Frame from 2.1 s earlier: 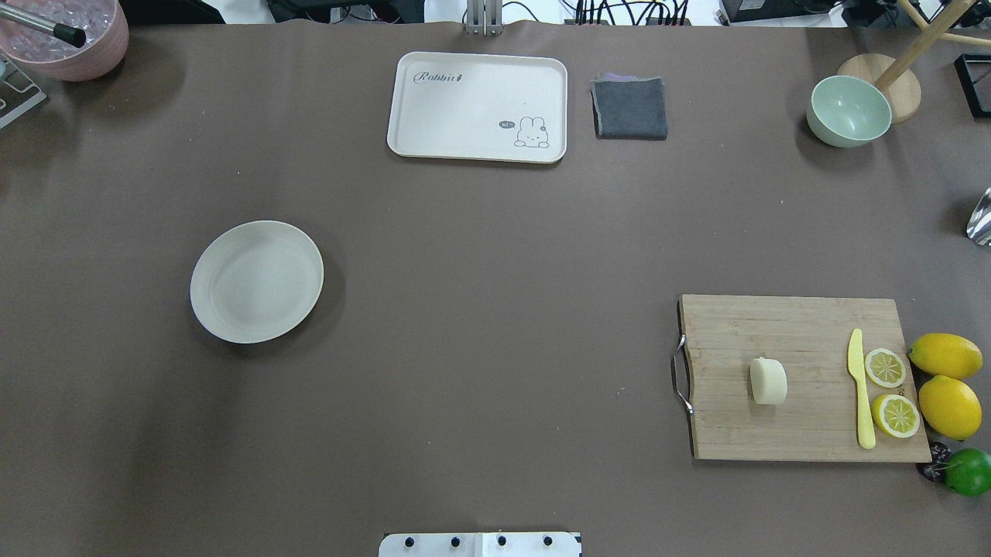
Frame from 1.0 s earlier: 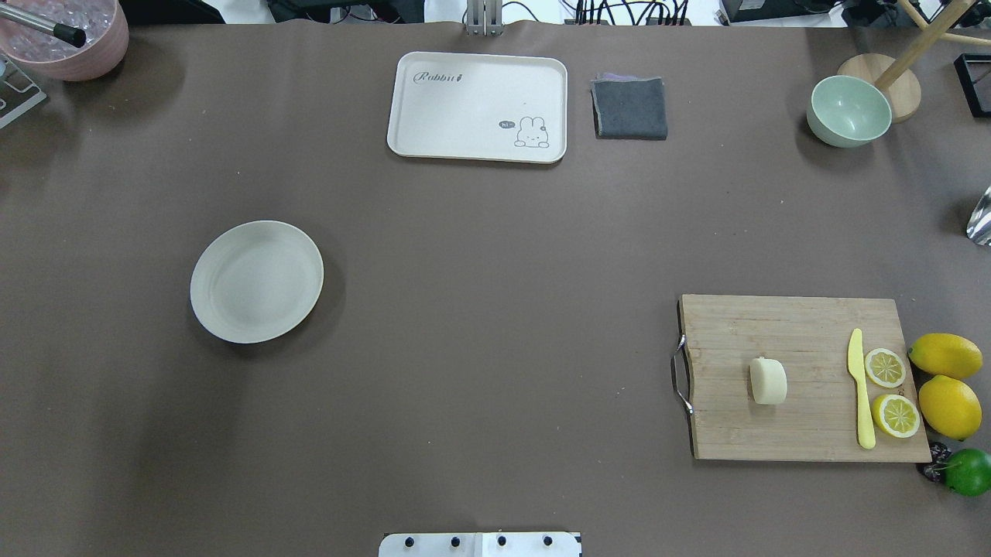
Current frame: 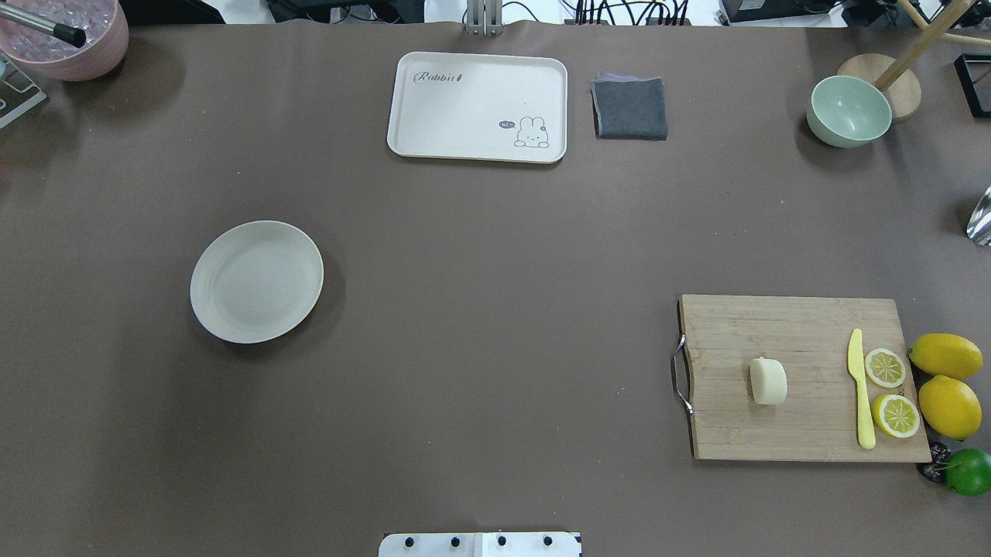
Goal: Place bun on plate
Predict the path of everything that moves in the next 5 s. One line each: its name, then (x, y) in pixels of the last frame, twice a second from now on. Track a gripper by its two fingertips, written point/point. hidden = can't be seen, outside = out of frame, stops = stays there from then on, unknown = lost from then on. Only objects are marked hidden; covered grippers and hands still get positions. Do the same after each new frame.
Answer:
round white plate: (257, 282) (257, 282) (257, 282) (257, 282) (257, 282) (257, 282) (259, 282) (262, 283) (287, 269) (361, 279) (445, 294)
robot's left gripper: outside outside outside/(8, 167) (75, 216)/(124, 224) (160, 257)/(204, 259) (186, 273)/(215, 274) (195, 278)/(214, 279) (200, 281)/(214, 281) (228, 268)/(229, 268) (313, 260)/(314, 260) (396, 295)/(397, 295)
robot's right gripper: outside outside outside (927, 238)/(988, 235) (892, 253)/(951, 249) (889, 254)/(949, 250) (889, 254)/(948, 250) (888, 254)/(947, 250) (886, 253)/(945, 249) (880, 248)/(939, 243) (877, 246)/(936, 241)

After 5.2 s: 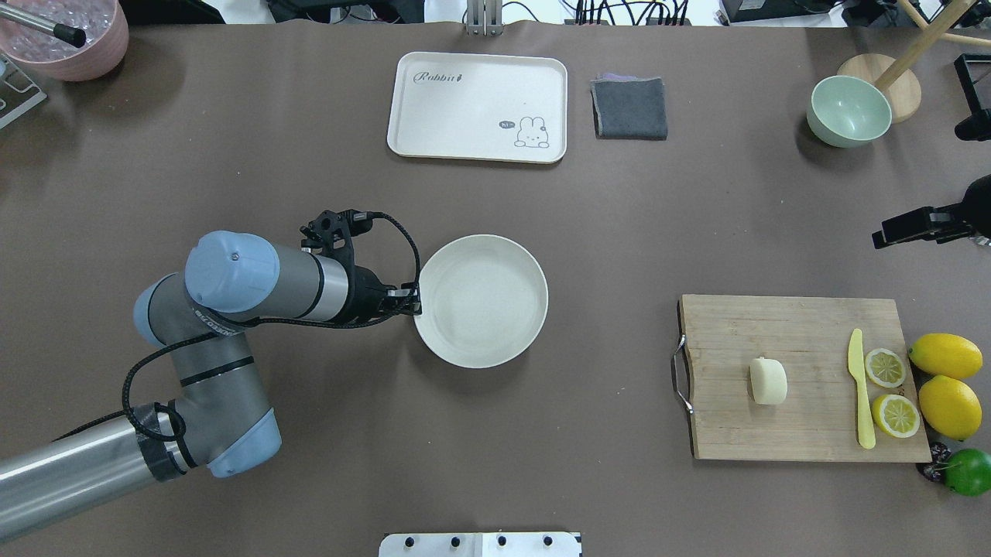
round white plate: (480, 300) (495, 314) stops
small white bun: (768, 381) (768, 381) (768, 381) (768, 381) (768, 381) (768, 381) (768, 383) (768, 384) (734, 367) (661, 332) (559, 299)
robot's left gripper: (414, 310)/(416, 310) (425, 323)/(438, 321) (377, 290)/(427, 280) (249, 203)/(301, 201) (76, 120)/(133, 138) (12, 106)/(71, 128) (4, 101)/(64, 124) stops
robot's right gripper: (877, 246)/(936, 241) (876, 247)/(934, 243) (838, 254)/(897, 257) (771, 295)/(831, 302) (739, 338)/(800, 344) (741, 369)/(803, 373) (739, 378)/(799, 380) (745, 386)/(774, 387) (723, 376)/(738, 376) (642, 333)/(650, 333) (554, 301)/(561, 302)

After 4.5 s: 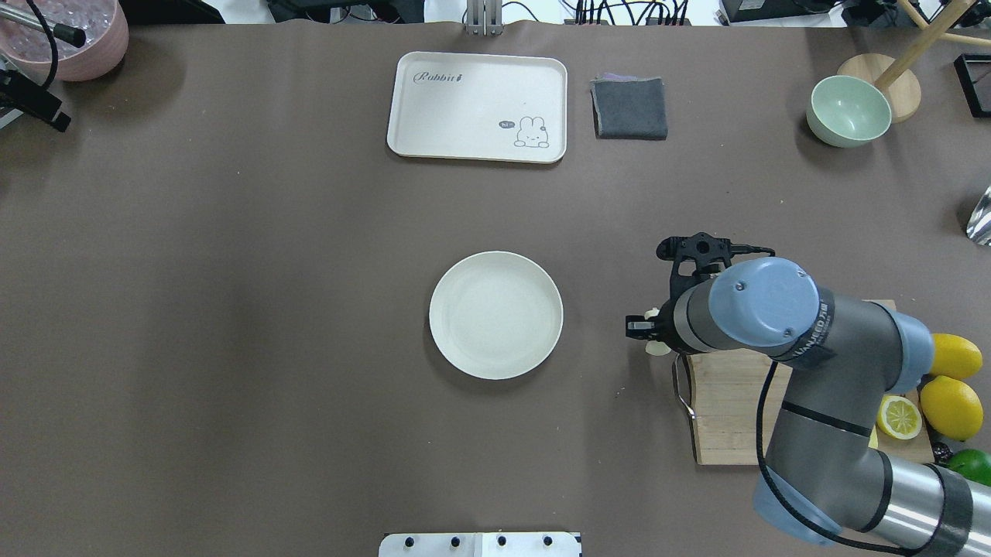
small white bun: (660, 331) (558, 298) (519, 285) hidden (514, 292) stops
robot's left gripper: (2, 101)/(62, 124) (1, 103)/(61, 125) (0, 104)/(60, 126) outside/(59, 125) outside/(46, 128) outside outside outside outside outside outside
robot's right gripper: (641, 332)/(649, 333) (553, 301)/(559, 301) (505, 287)/(527, 291) (479, 291)/(536, 304) (475, 286)/(533, 299) (512, 251)/(570, 264) (609, 211)/(671, 215) (775, 162)/(838, 159) outside outside outside

